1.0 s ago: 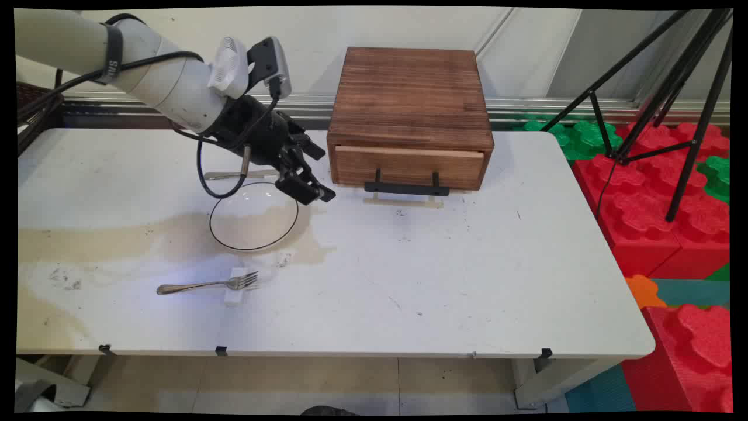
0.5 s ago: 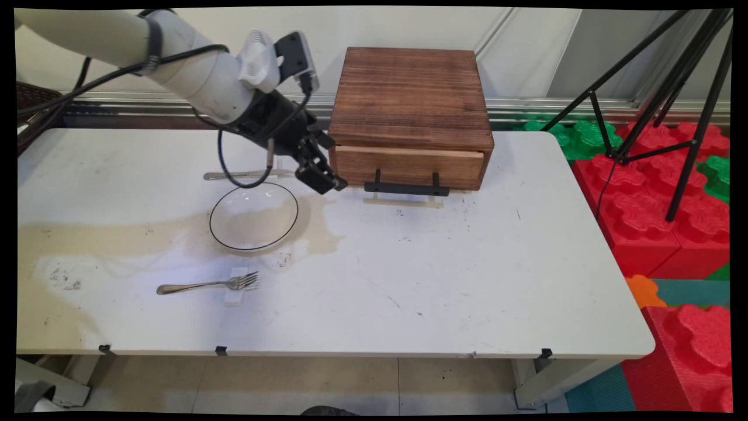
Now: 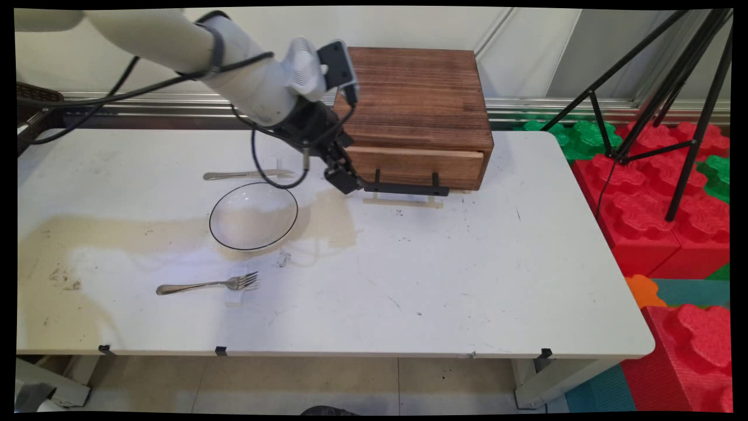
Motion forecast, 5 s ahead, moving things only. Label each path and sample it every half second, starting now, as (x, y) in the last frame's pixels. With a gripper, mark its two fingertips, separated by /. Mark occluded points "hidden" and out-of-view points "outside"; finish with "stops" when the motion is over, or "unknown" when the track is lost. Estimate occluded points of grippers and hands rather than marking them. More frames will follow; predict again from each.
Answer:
wooden drawer with black handle: (409, 122) (409, 122) (409, 122) (409, 122) (409, 123) (410, 130) (410, 144) (410, 157) (411, 169) (411, 182) (411, 194)
black robot gripper: (360, 186)/(349, 145) (378, 195)/(367, 156) (392, 204)/(382, 165) (405, 213)/(395, 174) (417, 222)/(408, 184) (424, 233)/(413, 193) (422, 251)/(413, 209) (418, 271)/(409, 226) (414, 291)/(406, 243) (410, 311)/(403, 259) (407, 331)/(400, 276)

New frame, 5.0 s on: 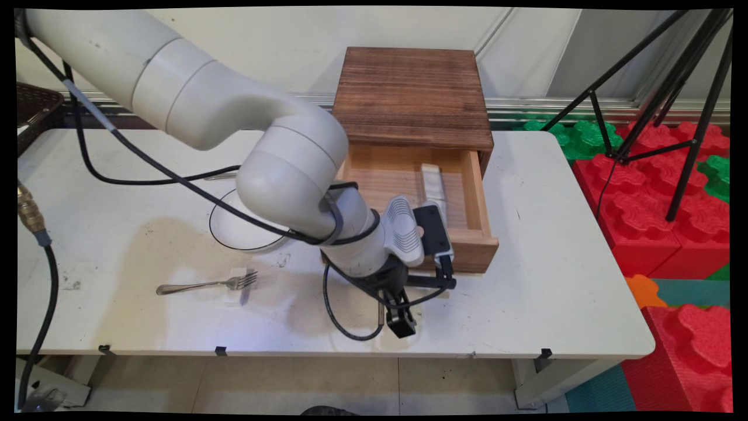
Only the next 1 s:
wooden drawer with black handle: (411, 194) (413, 206) (413, 216)
black robot gripper: (407, 331)/(400, 276) (405, 351)/(399, 292) (401, 365)/(395, 306)

